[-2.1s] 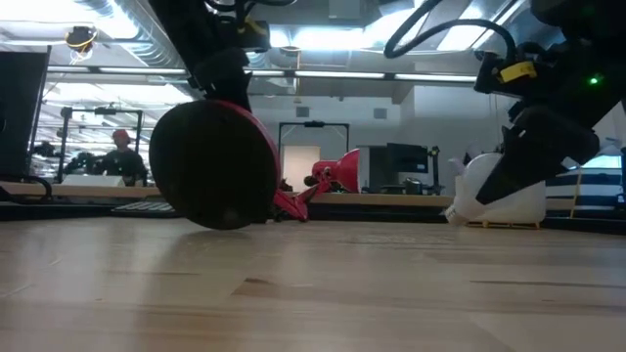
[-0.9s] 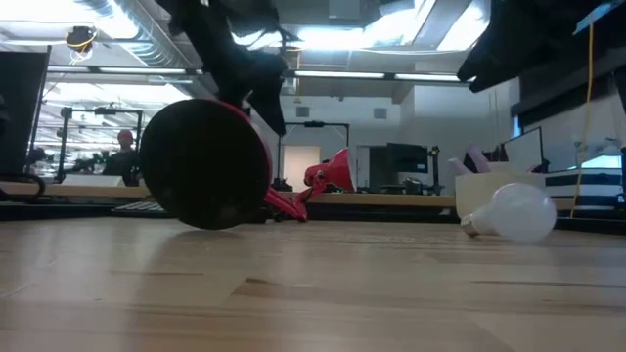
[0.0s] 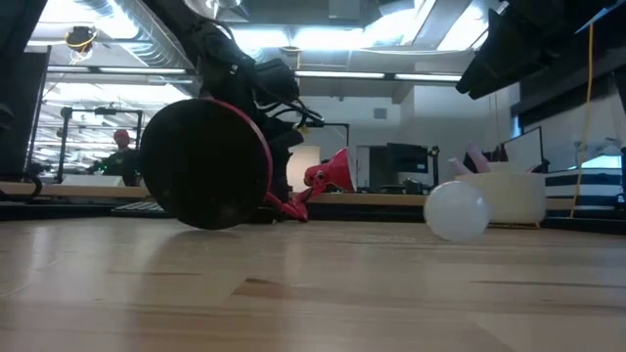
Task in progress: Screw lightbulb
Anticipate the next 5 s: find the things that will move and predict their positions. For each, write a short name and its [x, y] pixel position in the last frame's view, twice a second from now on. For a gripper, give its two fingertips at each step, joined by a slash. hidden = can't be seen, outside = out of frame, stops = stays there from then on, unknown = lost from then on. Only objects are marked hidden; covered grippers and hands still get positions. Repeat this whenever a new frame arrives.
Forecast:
red desk lamp: [242, 167] [286, 178] [274, 140] [264, 111] [263, 116] [263, 121] stops
white lightbulb: [457, 210] [415, 209] [411, 209] [415, 209] [444, 210] [473, 211] [491, 212] [463, 211] [437, 211] [434, 210] [457, 211]
left gripper: [269, 207]/[284, 205] [271, 205]/[283, 201] [279, 154]/[289, 150] [285, 113]/[294, 108] [289, 109]/[298, 104] [292, 106]/[302, 100] [291, 99]/[302, 91] [272, 78]/[285, 64] [245, 36]/[259, 26] [209, 8]/[222, 4] [184, 25]/[194, 21]
right gripper: [473, 98]/[459, 90] [473, 98]/[459, 90] [467, 94]/[452, 86] [455, 87]/[440, 77] [419, 67]/[407, 52] [382, 46]/[374, 26] [353, 30]/[348, 6] [353, 30]/[348, 6] [389, 25]/[390, 9] [444, 31]/[451, 25] [474, 39]/[479, 34]

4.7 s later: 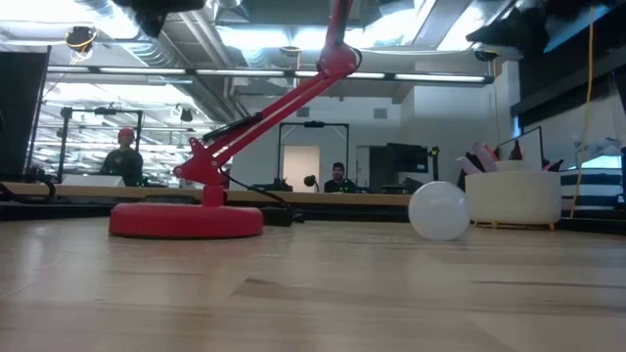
white lightbulb: [439, 210] [469, 211] [469, 211] [462, 211] [454, 211] [465, 212] [481, 212] [472, 212] [457, 211] [460, 212] [467, 212]
left gripper: [194, 5]/[206, 1] [177, 39]/[186, 34] [168, 49]/[175, 42] [159, 52]/[167, 45] [151, 55]/[158, 48] [149, 64]/[156, 57] [149, 73]/[156, 66] stops
right gripper: [466, 38]/[472, 33] [479, 40]/[484, 34] [488, 51]/[492, 45] [495, 65]/[499, 59] [502, 79]/[506, 73] stops

